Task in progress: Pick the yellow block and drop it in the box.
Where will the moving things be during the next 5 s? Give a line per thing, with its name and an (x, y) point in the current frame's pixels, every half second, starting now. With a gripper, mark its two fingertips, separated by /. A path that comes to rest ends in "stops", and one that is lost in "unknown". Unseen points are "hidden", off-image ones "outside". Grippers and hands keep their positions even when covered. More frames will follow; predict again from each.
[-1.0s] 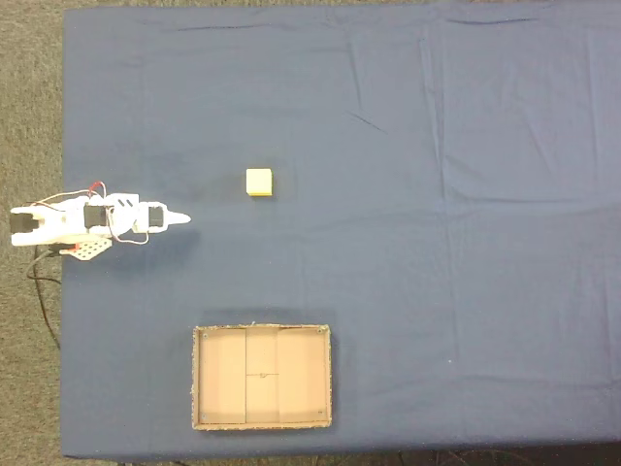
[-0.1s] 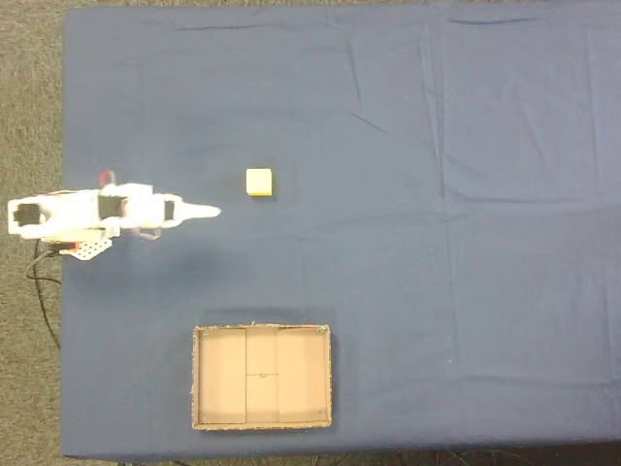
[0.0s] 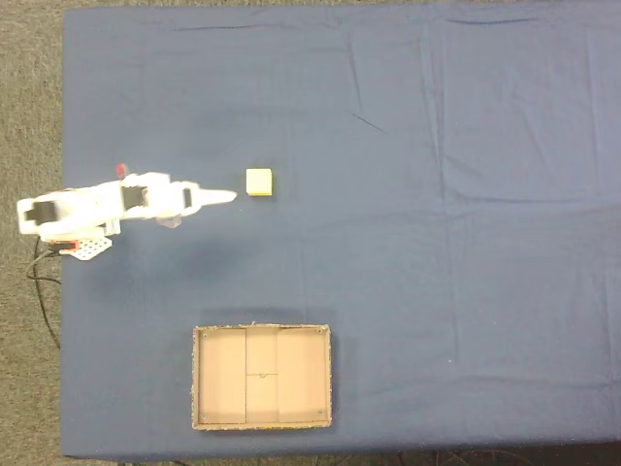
yellow block: (259, 182) (259, 182) (259, 182) (201, 257) (238, 362) (247, 375) stops
gripper: (208, 200)/(178, 209) (240, 183)/(205, 192) (249, 182)/(232, 187) (206, 265)/(197, 264) (234, 360)/(218, 356) (241, 359)/(219, 353) (188, 218)/(188, 219) stops

